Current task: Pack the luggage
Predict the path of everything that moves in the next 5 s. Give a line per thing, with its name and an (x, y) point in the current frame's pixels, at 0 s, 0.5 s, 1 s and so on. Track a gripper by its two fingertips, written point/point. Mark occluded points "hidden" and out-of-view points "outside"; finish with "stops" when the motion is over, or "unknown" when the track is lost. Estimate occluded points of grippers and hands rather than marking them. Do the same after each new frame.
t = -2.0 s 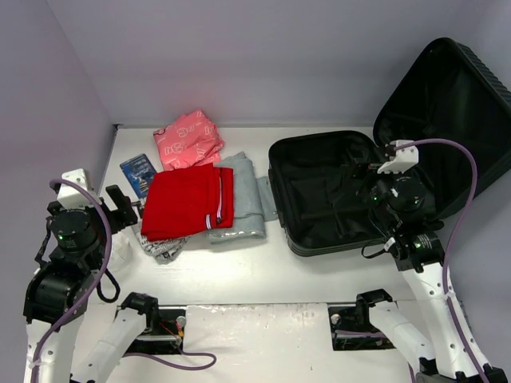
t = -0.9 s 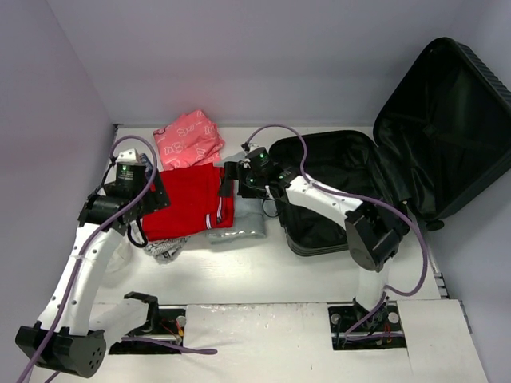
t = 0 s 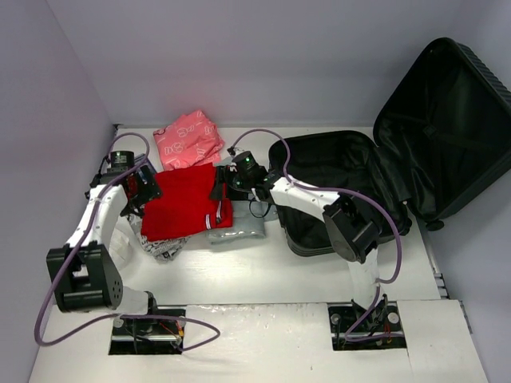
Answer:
red folded garment: (188, 202) (187, 202) (187, 202) (193, 193) (216, 172) (301, 154) (330, 172) (330, 176) stops
robot's left gripper: (132, 210)/(156, 198) (138, 202)/(161, 190) (146, 204)/(165, 194) (154, 197)/(156, 195) (180, 167)/(183, 166) (261, 153)/(264, 152) (297, 171)/(299, 169) (291, 173)/(309, 166) (251, 154)/(276, 148) (170, 215)/(195, 205) (185, 229)/(206, 215)
robot's right gripper: (209, 199)/(224, 199) (206, 201)/(222, 201) (209, 200)/(219, 200) (212, 199)/(216, 199) (239, 167)/(243, 167) (326, 148)/(330, 148) (352, 166)/(357, 167) (344, 162)/(367, 166) (329, 131)/(359, 131) (260, 181)/(286, 176) (238, 202)/(265, 198)

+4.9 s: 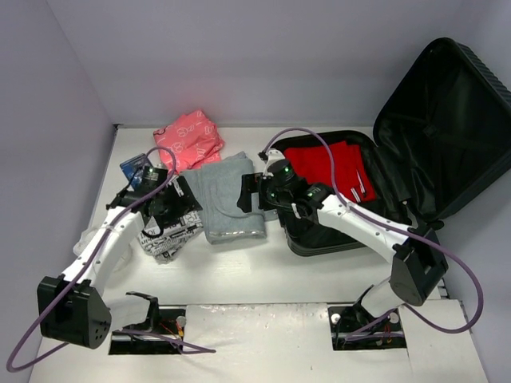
robot's left gripper: (178, 221)/(200, 208) (181, 231)/(201, 216) (143, 239)/(160, 219) (137, 244)/(154, 224) (139, 241)/(156, 223) (138, 241)/(156, 223) (142, 236)/(160, 218) (149, 235)/(162, 219) (151, 232)/(155, 228) (140, 241)/(144, 238) (141, 241)/(145, 238)
robot's right gripper: (238, 204)/(265, 199) (239, 204)/(266, 200) (221, 204)/(245, 197) (196, 214)/(216, 202) (183, 222)/(197, 210) (181, 218)/(200, 204) (185, 213)/(206, 201) (186, 213)/(206, 201) (187, 213)/(206, 200) (188, 209)/(209, 196) (188, 214)/(205, 199)

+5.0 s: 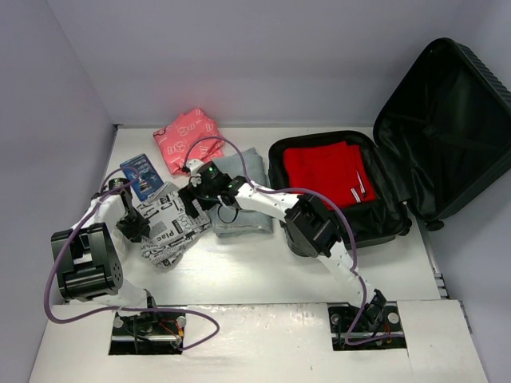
newspaper-print garment: (170, 223) (170, 223) (169, 221) (167, 207) (221, 185) (301, 173) (335, 195) (338, 206) stops
robot's left gripper: (141, 241)/(145, 238) (141, 241)/(145, 238) (142, 241)/(146, 237) (135, 205)/(139, 202) (179, 177)/(183, 174) (277, 174)/(281, 172) (309, 196)/(314, 195) (311, 211)/(316, 210) (290, 204)/(314, 201) (214, 189)/(238, 183) (199, 204)/(220, 198)
robot's right gripper: (188, 213)/(206, 199) (185, 217)/(200, 203) (188, 213)/(190, 211) (184, 206)/(187, 203) (223, 173)/(226, 170) (320, 167)/(325, 165) (355, 189)/(360, 188) (360, 202)/(366, 201) (352, 171)/(374, 170) (298, 170)/(320, 164) (277, 182)/(298, 175)

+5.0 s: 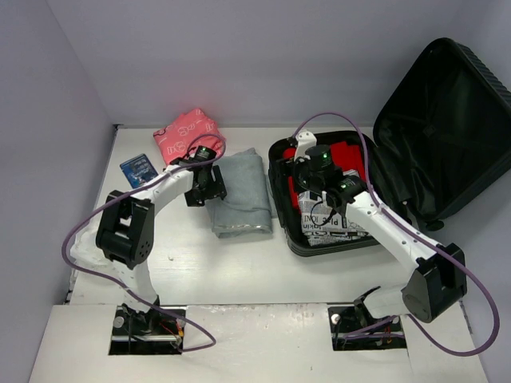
grey folded garment: (237, 192) (237, 192) (211, 212) (206, 214) (202, 212) (198, 210) (197, 210) (197, 210) (197, 210) (196, 210) (198, 200)
robot's left gripper: (199, 204)/(220, 198) (214, 201)/(216, 200) (186, 230)/(189, 226) (162, 197)/(183, 184) (169, 192)/(192, 187) (165, 223)/(187, 213) (157, 214)/(181, 200) (144, 208)/(168, 194) (150, 221)/(172, 208) (158, 220)/(169, 213) (161, 212)/(165, 209)
robot's right gripper: (278, 182)/(298, 174) (274, 186)/(295, 178) (250, 196)/(268, 187) (232, 216)/(236, 214) (232, 237)/(233, 236) (235, 217)/(237, 216) (228, 199)/(252, 189) (228, 207)/(254, 208) (226, 217)/(251, 220) (223, 218)/(237, 219) (228, 211)/(233, 210)

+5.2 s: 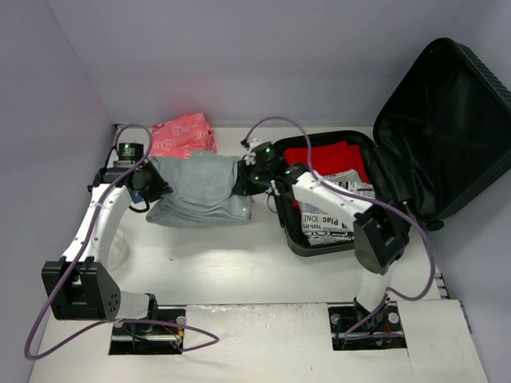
grey folded garment: (200, 190) (280, 151) (326, 162) (328, 164) (328, 166) stops
pink patterned garment: (182, 144) (182, 144) (182, 144) (182, 144) (182, 144) (182, 144) (182, 144) (182, 144) (182, 144) (183, 146) (191, 166)
robot's left gripper: (166, 195)/(171, 191) (244, 160)/(248, 157) (292, 171)/(296, 168) (294, 174)/(299, 171) (295, 180)/(300, 177) (284, 189)/(303, 179) (229, 172)/(251, 163) (193, 180)/(214, 171) (179, 151)/(199, 144) (175, 150)/(194, 144) (181, 172)/(199, 165)
robot's right gripper: (235, 191)/(241, 190) (315, 148)/(321, 148) (356, 152)/(362, 151) (353, 159)/(359, 158) (354, 159)/(360, 158) (348, 151)/(372, 149) (321, 124)/(337, 120) (308, 159)/(324, 155) (304, 147)/(320, 142) (270, 162)/(286, 154) (255, 178)/(270, 170)

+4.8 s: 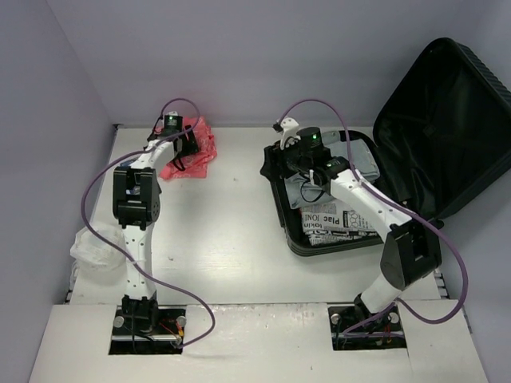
pink patterned garment: (184, 148) (199, 187) (201, 200) (201, 207) (199, 208) (210, 187) (273, 171) (323, 185) (336, 194) (334, 195) (332, 198)
robot's left gripper: (178, 159)/(195, 153) (195, 196)/(214, 190) (174, 205)/(196, 194) (163, 219)/(183, 206) (170, 220)/(182, 211) (181, 206)/(184, 203) (252, 172)/(256, 170) (310, 201)/(314, 200) (306, 210)/(316, 208) (294, 191)/(313, 192) (294, 179)/(311, 181)
robot's right gripper: (261, 172)/(276, 164) (250, 181)/(265, 174) (221, 190)/(244, 183) (215, 203)/(238, 199) (216, 209)/(225, 207) (221, 202)/(224, 201) (296, 161)/(299, 160) (351, 186)/(354, 185) (346, 188)/(368, 187) (344, 153)/(368, 152) (334, 175)/(339, 175)

